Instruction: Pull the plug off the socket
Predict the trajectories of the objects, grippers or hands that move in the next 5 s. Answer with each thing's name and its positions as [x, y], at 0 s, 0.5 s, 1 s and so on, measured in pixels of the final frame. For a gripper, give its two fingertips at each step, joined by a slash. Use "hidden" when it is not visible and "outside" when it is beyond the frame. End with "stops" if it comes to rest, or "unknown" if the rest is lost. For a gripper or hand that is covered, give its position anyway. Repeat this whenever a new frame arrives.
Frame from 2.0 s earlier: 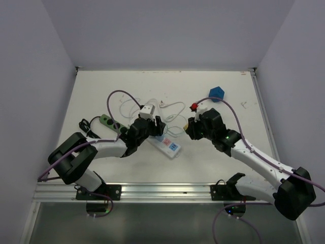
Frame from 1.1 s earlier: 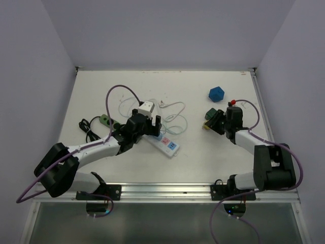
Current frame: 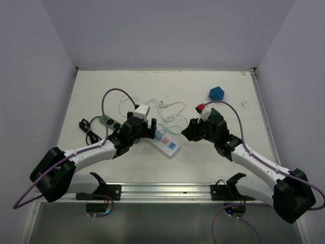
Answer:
white power strip: [153, 135] [153, 135] [153, 135] [155, 136] [159, 138] [161, 139] [161, 139] [156, 137] [153, 137] stops
light blue charger plug: [159, 136] [159, 136] [159, 136] [160, 135] [165, 135] [168, 136] [169, 136] [195, 127] [198, 131] [193, 130] hidden
robot's left gripper: [141, 122]/[156, 127] [142, 121]/[156, 125] [145, 120]/[156, 124] [154, 122]/[158, 124] [161, 124]/[162, 125] [163, 126]/[164, 126] [160, 124]/[163, 125] [154, 124]/[162, 127] [151, 125]/[161, 129] [143, 123]/[157, 129] [139, 126]/[153, 132]
robot's right gripper: [182, 132]/[186, 130] [162, 140]/[168, 135] [156, 137]/[162, 131] [159, 137]/[163, 133] [165, 136]/[169, 133] [167, 139]/[170, 135] [169, 136]/[172, 132] [198, 126]/[202, 125] [202, 127]/[206, 129] [202, 116]/[213, 118] [180, 126]/[187, 122]

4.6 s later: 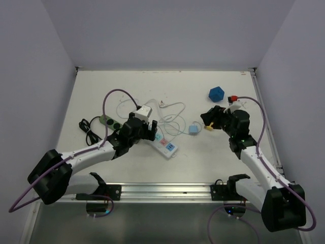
white power strip: [151, 137] [151, 137] [151, 137] [152, 136] [158, 140] [167, 145] [169, 145] [169, 143] stops
pale mint charger plug: hidden hidden [149, 130] hidden hidden hidden hidden hidden hidden [166, 121] [173, 117]
teal charger plug: hidden hidden [144, 125] [144, 125] [149, 128] [156, 133] [158, 134] [159, 131] stops
orange charger plug: hidden hidden [138, 120] [138, 120] [143, 123] [150, 128] [151, 129] [153, 126] stops
robot's left gripper: [142, 124]/[157, 129] [136, 128]/[151, 132] [115, 129]/[132, 127] [114, 134]/[131, 132] [114, 134]/[132, 132] [132, 132]/[148, 131] [139, 127]/[154, 128] [140, 129]/[154, 128] [138, 134]/[152, 134] [137, 134]/[152, 134] [137, 126]/[152, 127]
robot's right gripper: [201, 115]/[210, 116] [175, 129]/[182, 124] [151, 141]/[157, 134] [147, 135]/[155, 129] [152, 134]/[156, 130] [161, 140]/[164, 136] [162, 140]/[165, 136] [163, 138]/[166, 134] [163, 129]/[167, 126] [161, 125]/[165, 122] [173, 114]/[177, 113]

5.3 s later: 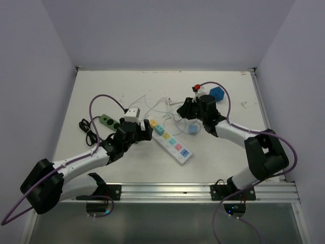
pale mint charger plug: [181, 114] [180, 118] [181, 119] [183, 120] hidden hidden [185, 118] [185, 118] hidden hidden hidden
robot's left gripper: [136, 127]/[152, 129] [136, 128]/[152, 130] [136, 128]/[152, 130] [137, 127]/[153, 129] [138, 119]/[154, 121] [137, 119]/[153, 120] [140, 122]/[155, 123] [140, 123]/[155, 123] [142, 124]/[155, 124] stops
robot's right gripper: [178, 110]/[182, 110] [175, 113]/[182, 113] [176, 110]/[184, 110] [173, 115]/[179, 113] [160, 135]/[166, 129] [158, 131]/[164, 126] [158, 130]/[161, 127] [160, 132]/[164, 129] stops

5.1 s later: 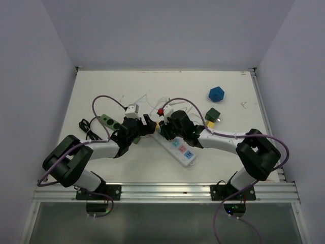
teal charger plug: [162, 130] [162, 130] hidden [162, 119] [172, 118] [176, 121] [174, 129] [174, 129] [173, 130] hidden hidden
robot's left gripper: [142, 124]/[155, 123] [142, 124]/[155, 123] [141, 125]/[154, 124] [140, 125]/[153, 124] [141, 123]/[155, 124] [145, 122]/[159, 125] [150, 122]/[163, 128] [152, 124]/[164, 130] [154, 125]/[160, 129] [153, 125]/[160, 129] [150, 127]/[157, 130]
robot's right gripper: [161, 132]/[164, 129] [162, 131]/[165, 128] [160, 132]/[163, 128] [161, 119]/[165, 117] [177, 113]/[180, 112] [176, 114]/[183, 114] [181, 117]/[186, 116] [173, 143]/[177, 141] [172, 146]/[177, 142] [171, 146]/[177, 141] [168, 146]/[174, 141]

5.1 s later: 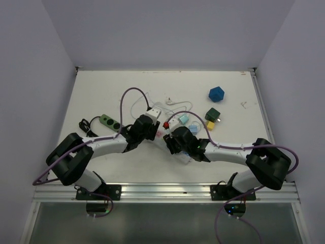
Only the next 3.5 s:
robot's left gripper: [149, 127]/[156, 131] [152, 120]/[159, 123] [153, 110]/[161, 112] [162, 118]/[169, 120] [156, 120]/[171, 124] [146, 108]/[163, 112] [105, 107]/[126, 108] [101, 113]/[122, 113]
robot's right gripper: [168, 146]/[173, 141] [166, 146]/[172, 141] [166, 149]/[176, 142] [177, 138]/[190, 133] [183, 138]/[196, 134] [184, 133]/[198, 130] [193, 111]/[211, 110] [205, 113]/[225, 115]

